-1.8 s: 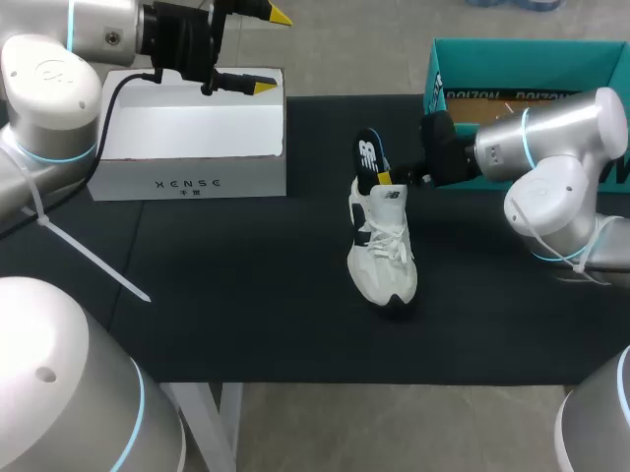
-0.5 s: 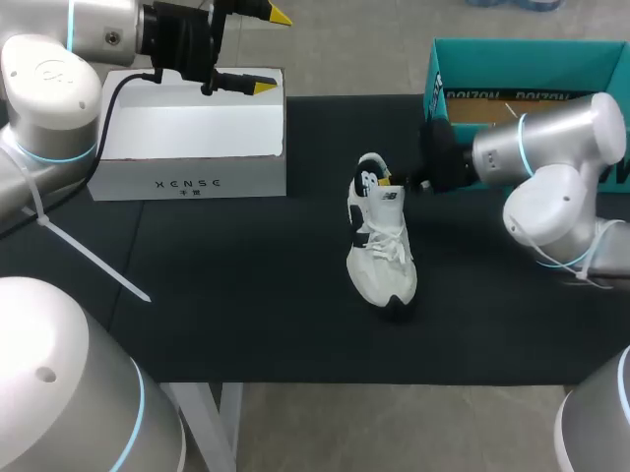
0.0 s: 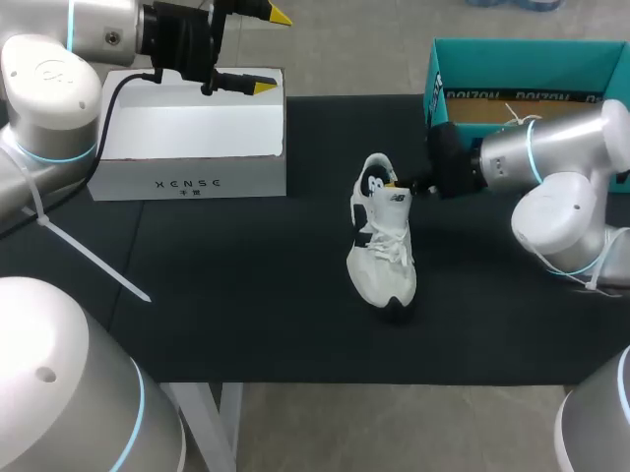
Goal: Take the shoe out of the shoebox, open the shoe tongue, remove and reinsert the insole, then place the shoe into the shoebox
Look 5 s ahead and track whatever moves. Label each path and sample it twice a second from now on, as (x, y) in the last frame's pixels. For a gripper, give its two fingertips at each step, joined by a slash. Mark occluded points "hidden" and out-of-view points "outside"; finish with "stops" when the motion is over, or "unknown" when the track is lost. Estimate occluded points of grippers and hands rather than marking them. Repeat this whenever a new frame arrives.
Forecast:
robot's right gripper: (386, 192)/(387, 192) (383, 178)/(384, 177) (385, 187)/(387, 186) (382, 181)/(406, 166) (379, 170)/(387, 162) (381, 188)/(381, 188) (376, 194)/(376, 194) (374, 207)/(374, 207) (380, 199)/(380, 199) (391, 192)/(391, 192) (386, 192)/(386, 192)

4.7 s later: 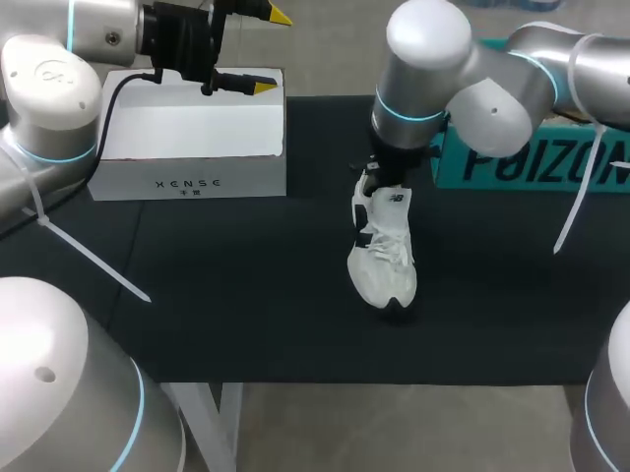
robot's right gripper: (386, 189)/(386, 189) (387, 192)/(387, 192) (387, 201)/(387, 201) (376, 203)/(392, 203) (365, 204)/(405, 203) (362, 205)/(408, 204) (362, 208)/(410, 207) (360, 213)/(408, 213) (368, 214)/(390, 214) (387, 214)/(387, 214) (384, 207)/(384, 207)

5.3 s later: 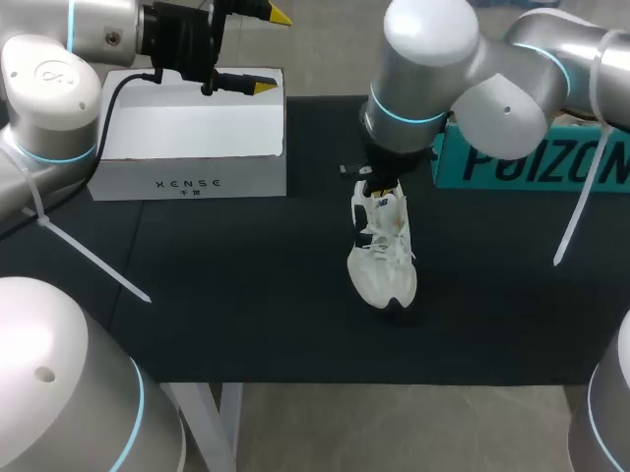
white sneaker: (382, 238) (382, 238) (382, 238) (382, 238) (382, 238) (382, 235) (382, 233) (381, 237) (378, 230) (375, 220) (372, 209)
robot's right gripper: (377, 193)/(377, 193) (385, 193)/(386, 193) (402, 162)/(402, 162) (380, 163)/(380, 162) (384, 161)/(383, 152) (380, 180)/(379, 166) (380, 180)/(380, 165) (380, 180)/(380, 159) (378, 189)/(378, 169) (377, 187)/(377, 182) (386, 162)/(388, 156)

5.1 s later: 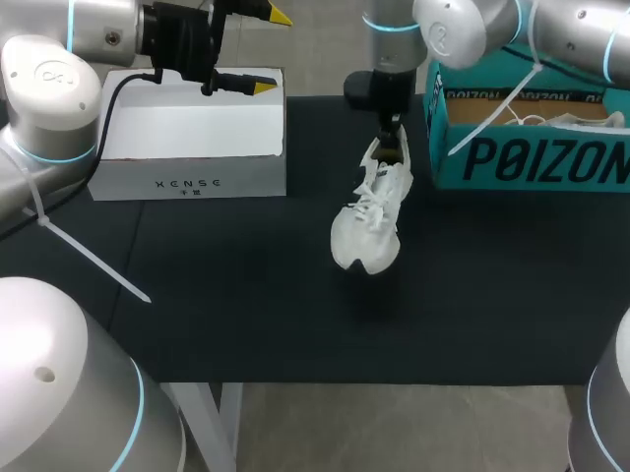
white sneaker: (374, 204) (369, 177) (366, 166) (374, 167) (388, 120) (403, 73) (426, 48) (451, 29) (479, 21) (507, 36) (525, 54)
robot's right gripper: (392, 156)/(394, 150) (401, 129)/(404, 125) (404, 118)/(408, 113) (411, 118)/(415, 113) (451, 50)/(457, 45) (462, 31)/(468, 27) (468, 21)/(475, 18) (512, 2)/(520, 1) (550, 19)/(558, 18) (579, 37)/(587, 36) (598, 49)/(607, 48)

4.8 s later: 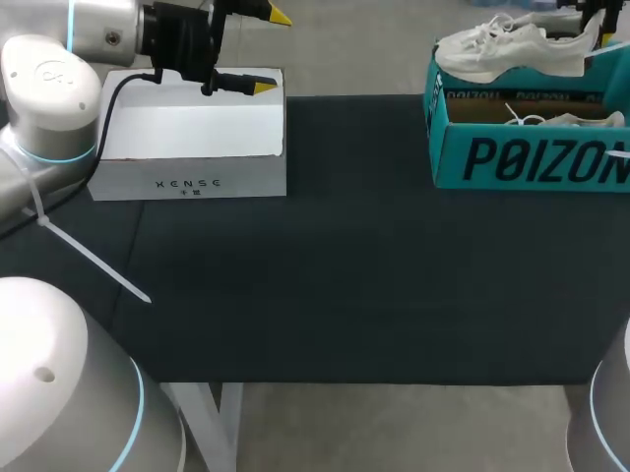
white sneaker: (521, 48) (531, 64) (534, 79) (533, 93) (531, 101) (530, 106) stops
robot's left gripper: (289, 27)/(276, 82) (289, 27)/(276, 82) (289, 27)/(276, 82) (289, 27)/(276, 82) (289, 27)/(276, 82) (289, 27)/(276, 82) (289, 27)/(276, 82) (289, 27)/(276, 82) (289, 27)/(276, 82) outside/(295, 41) outside/(295, 29)
robot's right gripper: (590, 44)/(598, 43) (609, 54)/(617, 53) (600, 73)/(608, 72) (597, 91)/(604, 91) (594, 104)/(602, 104) (586, 106)/(608, 105) (570, 79)/(613, 80) (548, 60)/(591, 61) (538, 71)/(582, 67) (537, 86)/(582, 87) (540, 95)/(585, 98)

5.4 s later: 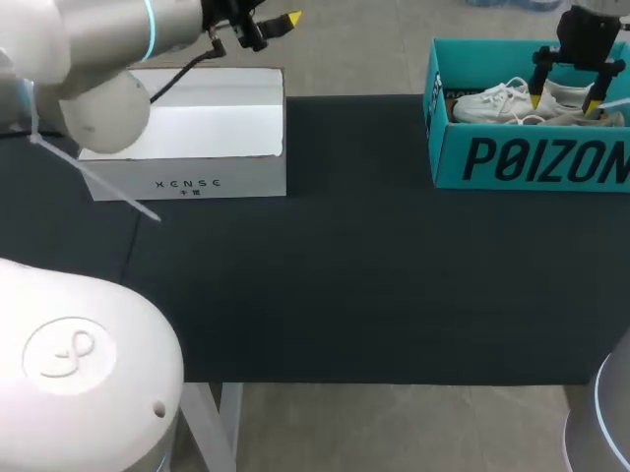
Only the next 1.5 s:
robot's left gripper: outside/(296, 13) outside outside outside
robot's right gripper: (535, 108)/(580, 112) (534, 108)/(579, 113) (535, 109)/(581, 113) (559, 103)/(609, 109)

